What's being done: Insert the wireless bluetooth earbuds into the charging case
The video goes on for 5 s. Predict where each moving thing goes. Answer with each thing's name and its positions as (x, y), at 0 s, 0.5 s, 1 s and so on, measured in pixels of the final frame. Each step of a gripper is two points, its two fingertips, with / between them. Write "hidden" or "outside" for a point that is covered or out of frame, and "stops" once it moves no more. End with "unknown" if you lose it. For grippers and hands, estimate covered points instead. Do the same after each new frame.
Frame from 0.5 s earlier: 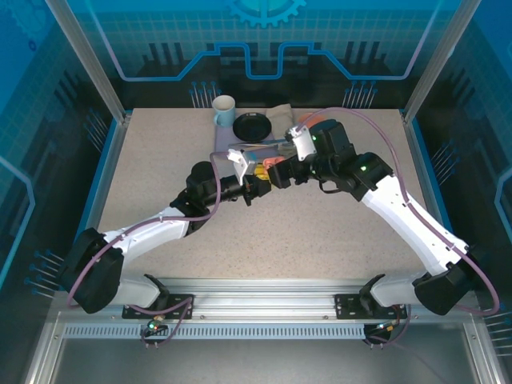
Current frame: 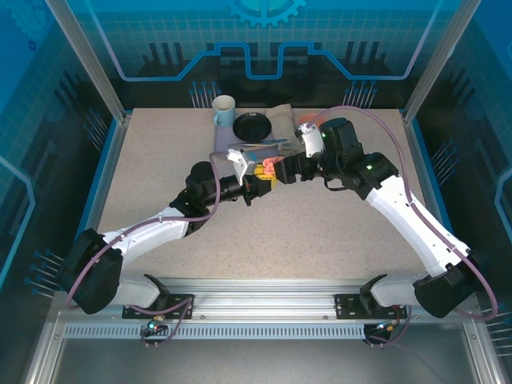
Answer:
pink charging case: (274, 166) (275, 167) (275, 167) (283, 168) (282, 166) (281, 165) (280, 194) (277, 200) stops
robot's left gripper: (274, 171)/(277, 176) (274, 171)/(277, 176) (276, 171)/(278, 176) (282, 170)/(285, 175) (282, 166)/(284, 171) (279, 168)/(282, 171) (279, 196)/(283, 196) (269, 205)/(284, 202) (221, 177)/(249, 177) (166, 189)/(195, 189) (163, 182)/(190, 182)
robot's right gripper: (277, 168)/(299, 159) (284, 158)/(306, 153) (268, 149)/(282, 151) (271, 157)/(283, 159) (289, 161)/(300, 162) (294, 151)/(307, 156) (310, 173)/(328, 183) (320, 171)/(339, 184) (346, 167)/(374, 178) (346, 187)/(374, 189) (334, 182)/(362, 180)

